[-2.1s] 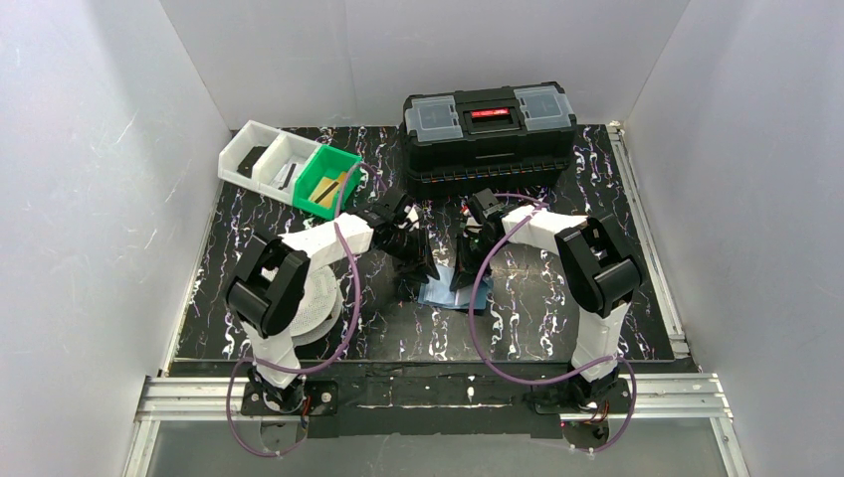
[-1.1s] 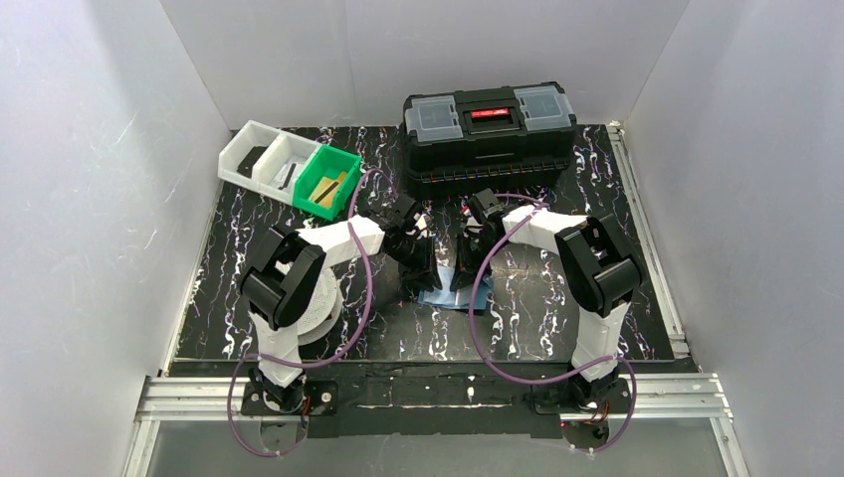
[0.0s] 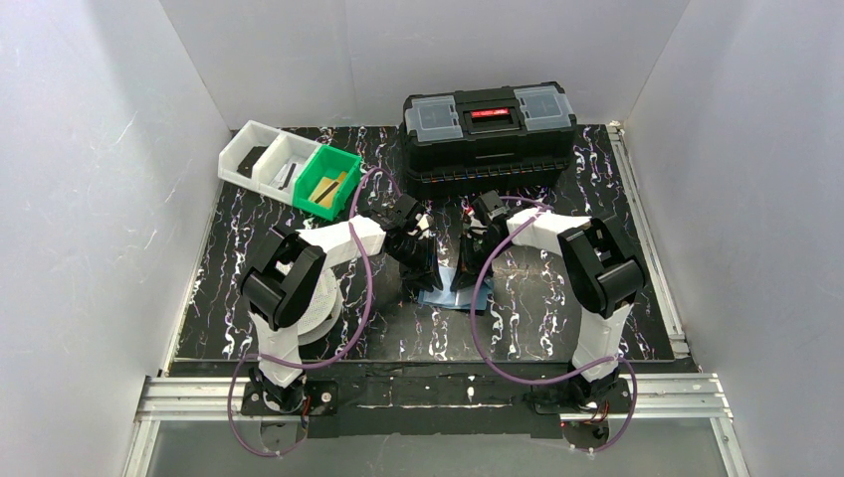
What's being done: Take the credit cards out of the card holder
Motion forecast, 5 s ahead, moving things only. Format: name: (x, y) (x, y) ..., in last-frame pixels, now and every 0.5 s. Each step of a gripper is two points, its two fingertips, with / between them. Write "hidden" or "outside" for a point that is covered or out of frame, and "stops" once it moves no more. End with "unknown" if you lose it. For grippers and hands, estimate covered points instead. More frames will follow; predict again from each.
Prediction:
robot's left gripper: (431, 289)/(440, 287) (431, 289)/(442, 287) (433, 290)/(443, 287) (441, 291)/(444, 290) (439, 289)/(440, 288) (442, 290)/(446, 289) (458, 283)/(467, 283) (462, 287)/(484, 285) (462, 286)/(487, 284) (459, 275)/(483, 272) (450, 269)/(466, 265)
robot's right gripper: (453, 289)/(453, 289) (455, 289)/(455, 289) (457, 289)/(457, 289) (456, 290)/(456, 290) (450, 261)/(467, 266) (466, 265)/(486, 271) (480, 262)/(506, 270) (493, 265)/(521, 276) (492, 264)/(520, 275) (490, 261)/(516, 271) (477, 262)/(497, 268)

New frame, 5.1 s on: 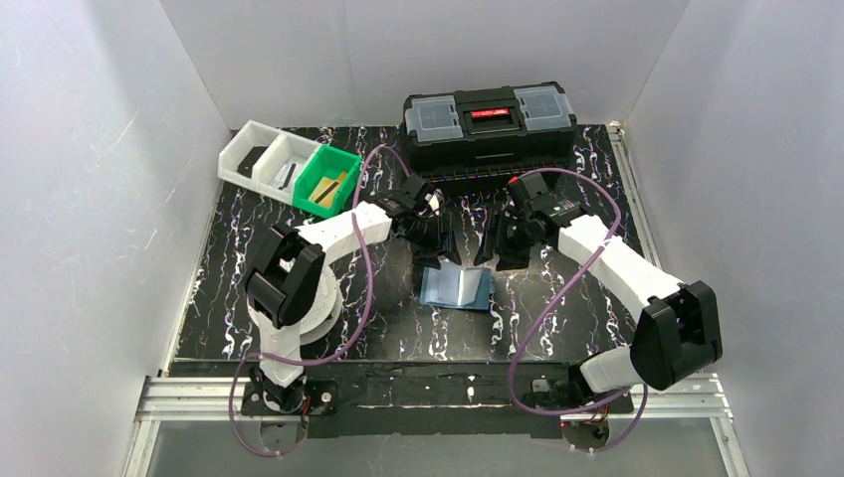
robot's left gripper: (443, 267)/(461, 263) (474, 281)/(488, 277) (474, 287)/(492, 280) (458, 273)/(474, 267) (434, 261)/(447, 256) (397, 275)/(411, 269) (398, 282)/(412, 277) (420, 284)/(433, 279) (426, 286)/(439, 282) (428, 286)/(441, 282) (438, 284)/(440, 283)
robot's right gripper: (477, 262)/(497, 267) (486, 260)/(508, 266) (488, 266)/(509, 273) (480, 265)/(485, 267) (457, 282)/(467, 285) (440, 280)/(462, 282) (444, 284)/(447, 284) stops

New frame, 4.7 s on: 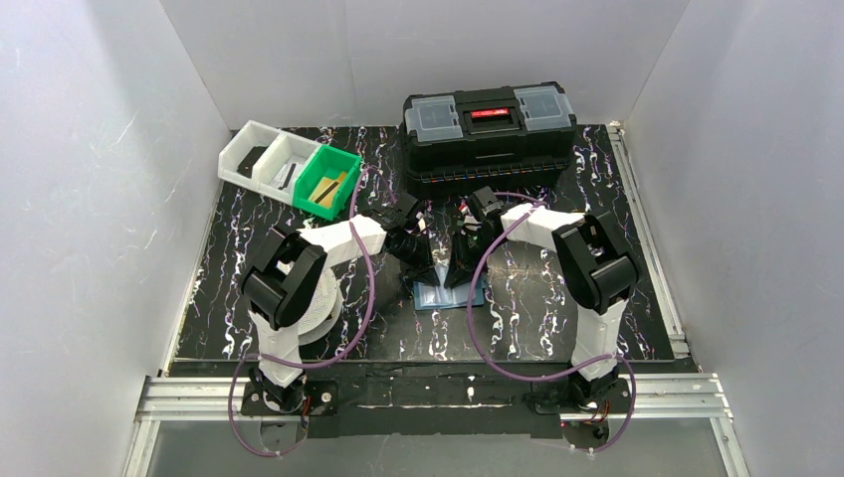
robot's left gripper: (438, 283)/(439, 283) (440, 285)/(445, 283) (459, 272)/(470, 269) (467, 280)/(478, 278) (464, 274)/(473, 272) (442, 276)/(449, 274) (427, 280)/(432, 278) (427, 281)/(430, 281) (435, 286)/(436, 286) (430, 283)/(434, 282) (422, 282)/(425, 281)
robot's right gripper: (445, 285)/(449, 286) (446, 265)/(463, 269) (466, 264)/(483, 268) (477, 265)/(492, 270) (476, 267)/(491, 271) (465, 275)/(477, 279) (450, 279)/(458, 282) (448, 285)/(455, 289) stops

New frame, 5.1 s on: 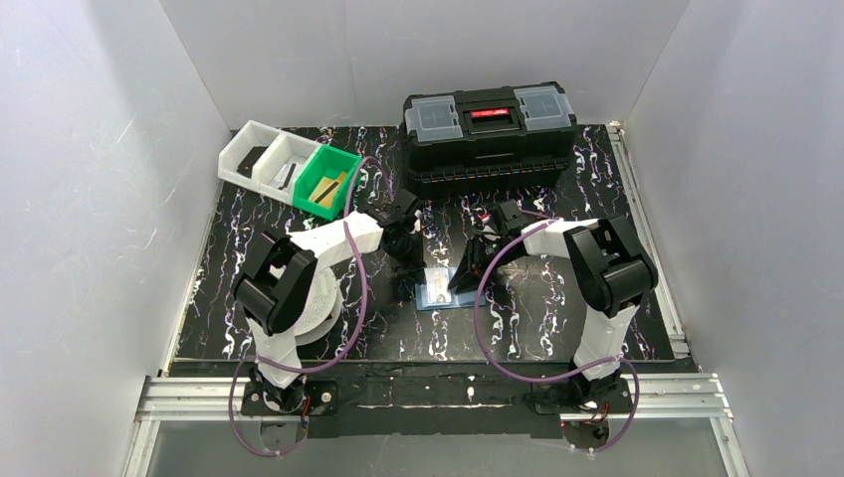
robot's right gripper: (449, 286)/(455, 291) (449, 286)/(456, 291) (451, 284)/(457, 289) (452, 283)/(454, 285) (457, 283)/(457, 283) (461, 285)/(462, 285) (459, 281)/(461, 284) (459, 281)/(460, 283) (458, 282)/(458, 283) (462, 285)/(462, 285) (472, 285)/(472, 285)

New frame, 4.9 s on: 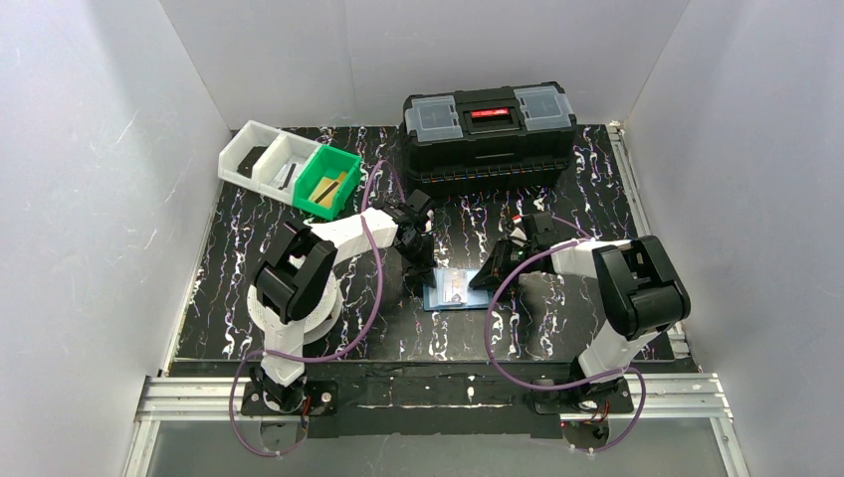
white credit card: (455, 286) (455, 286) (463, 283) (474, 282) (477, 269) (467, 244) (453, 229) (430, 219) (393, 204) hidden hidden
robot's left gripper: (433, 285)/(434, 285) (433, 285)/(434, 285) (433, 285)/(434, 285) (431, 287)/(432, 287) (415, 285)/(431, 283) (428, 233)/(447, 218) (442, 228)/(451, 216) (448, 225)/(448, 224) (379, 194)/(380, 194) (290, 162)/(292, 162) (279, 161)/(280, 161)
robot's right gripper: (470, 284)/(473, 286) (462, 284)/(465, 287) (465, 284)/(465, 284) (484, 278)/(484, 278) (489, 272)/(489, 272) (473, 237)/(473, 237) (463, 223)/(463, 223) (454, 217)/(460, 231) (459, 224)/(477, 243) (468, 238)/(493, 254) (473, 240)/(499, 256)

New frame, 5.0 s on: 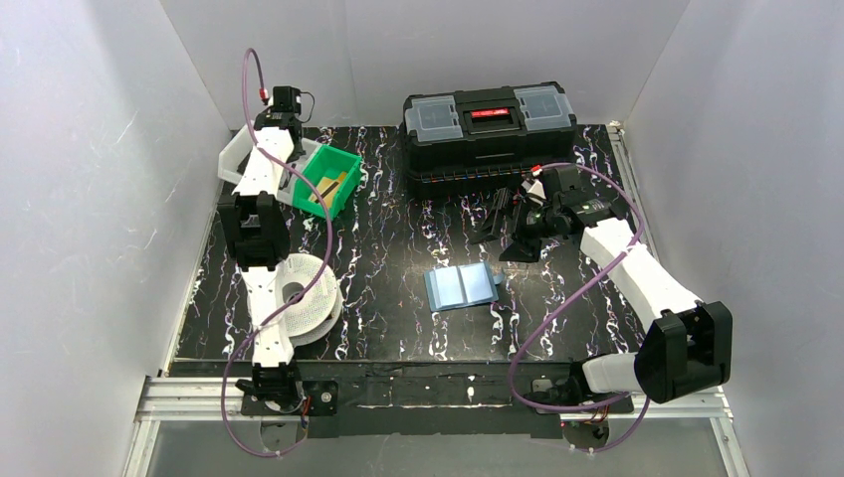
robot's left gripper: (281, 161)/(282, 161) (263, 158)/(281, 155) (274, 160)/(296, 153) (333, 220)/(354, 211) (358, 252)/(380, 244) (359, 258)/(380, 249) (374, 262)/(394, 255) (406, 282)/(423, 276) (423, 290)/(438, 284) (428, 294)/(442, 289) (431, 294)/(444, 290)
robot's right gripper: (473, 240)/(499, 256) (472, 238)/(499, 254) (463, 251)/(493, 261) (447, 280)/(474, 280) (444, 286)/(468, 284) (442, 291)/(462, 289) (448, 295)/(450, 295) stops

